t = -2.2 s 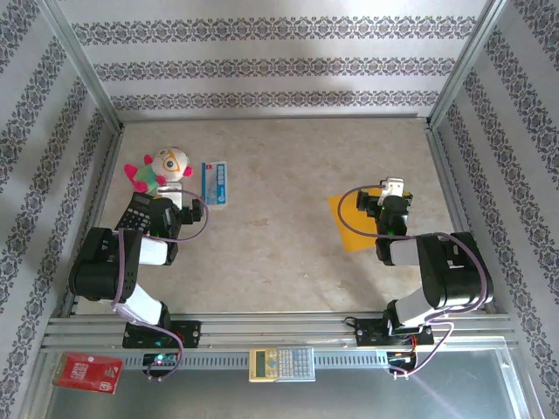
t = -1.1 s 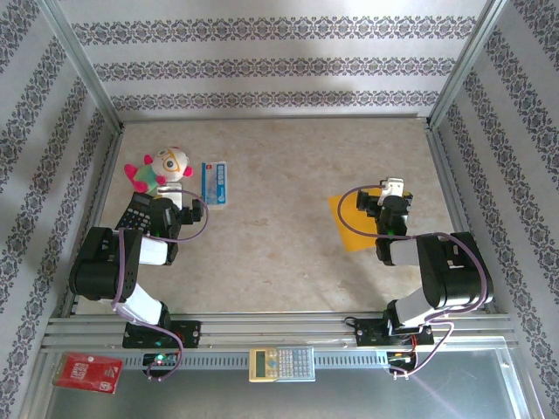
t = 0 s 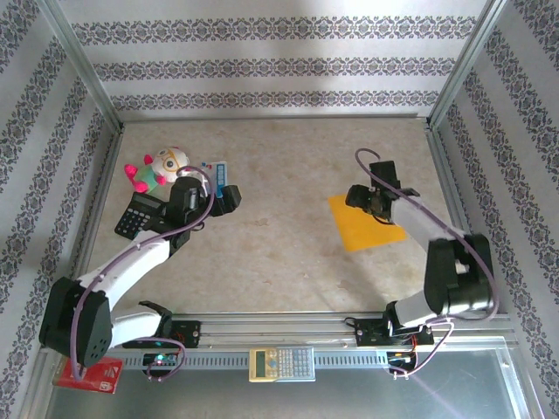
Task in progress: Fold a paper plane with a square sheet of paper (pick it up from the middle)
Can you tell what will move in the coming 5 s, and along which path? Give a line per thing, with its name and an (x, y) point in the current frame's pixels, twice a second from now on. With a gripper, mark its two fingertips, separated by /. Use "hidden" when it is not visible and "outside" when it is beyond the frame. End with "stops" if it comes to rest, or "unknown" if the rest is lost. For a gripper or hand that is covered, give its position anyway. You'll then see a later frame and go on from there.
orange square paper: (366, 218) (366, 218) (355, 220) (339, 222) (321, 222) (312, 223) (268, 231) (259, 233) stops
robot's left gripper: (208, 197)/(235, 191) (218, 202)/(245, 198) (213, 201)/(241, 197) (206, 201)/(235, 197) (217, 207)/(245, 203) (229, 213)/(257, 212) (206, 219)/(234, 214) (232, 234)/(261, 228) (241, 232)/(271, 228) (246, 231)/(275, 226) (244, 235)/(273, 230)
robot's right gripper: (353, 199)/(374, 207) (344, 212)/(359, 217) (334, 217)/(348, 220) (304, 221)/(316, 223) (302, 204)/(313, 208) (311, 225)/(322, 228) (257, 229)/(266, 232) (298, 208)/(310, 213) (314, 203)/(327, 209) stops

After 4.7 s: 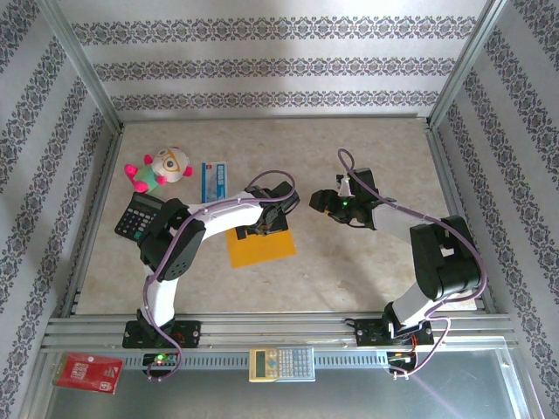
orange square paper: (259, 233) (259, 233) (259, 233) (259, 233) (259, 233) (267, 233) (288, 227) (301, 217) (284, 235) stops
robot's left gripper: (245, 232)/(275, 226) (243, 237)/(272, 231) (244, 238)/(273, 232) (244, 238)/(272, 232) (245, 237)/(272, 232) (257, 233)/(275, 230) (291, 228)/(296, 227) (295, 221)/(299, 219) (279, 238)/(284, 235) (276, 237)/(282, 235) (274, 237)/(279, 235)
robot's right gripper: (311, 203)/(323, 210) (311, 203)/(323, 210) (312, 204)/(324, 211) (312, 204)/(324, 211) (313, 203)/(325, 210) (314, 203)/(326, 210) (324, 197)/(335, 206) (328, 187)/(341, 194) (306, 206)/(320, 211) (304, 211)/(318, 216) (303, 214)/(317, 219)

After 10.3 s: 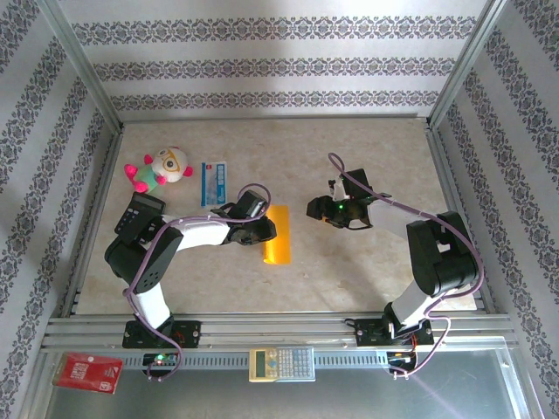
robot's left gripper: (266, 236)/(272, 234) (266, 236)/(272, 234) (266, 236)/(272, 234) (266, 236)/(272, 234) (265, 236)/(272, 234) (265, 236)/(272, 234) (265, 236)/(272, 235) (265, 235)/(275, 233) (249, 229)/(263, 227) (268, 229)/(274, 228) (260, 237)/(267, 235)
robot's right gripper: (308, 213)/(320, 219) (308, 213)/(320, 219) (308, 213)/(320, 219) (308, 216)/(316, 220) (291, 228)/(292, 228) (282, 231)/(282, 231) stops

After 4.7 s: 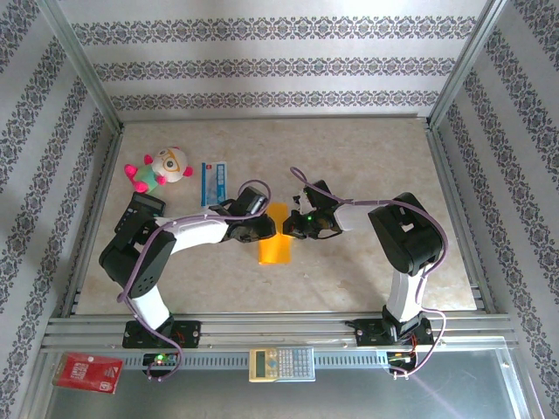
robot's left gripper: (266, 233)/(272, 231) (260, 237)/(267, 235) (267, 238)/(274, 236) (261, 245)/(269, 242) (265, 251)/(273, 248) (262, 253)/(271, 250) (262, 258)/(271, 255) (260, 233)/(267, 230) (262, 223)/(269, 220) (263, 215)/(270, 211) (263, 210)/(270, 206)

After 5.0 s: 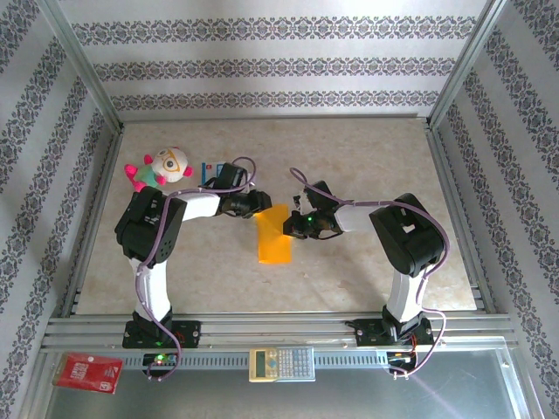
robot's left gripper: (263, 210)/(270, 206) (263, 205)/(271, 202) (263, 207)/(271, 204) (259, 213)/(267, 209) (264, 231)/(273, 227) (256, 237)/(265, 233) (267, 242)/(276, 238) (260, 244)/(268, 240) (266, 250)/(275, 247) (263, 249)/(272, 246) (263, 256)/(272, 253)

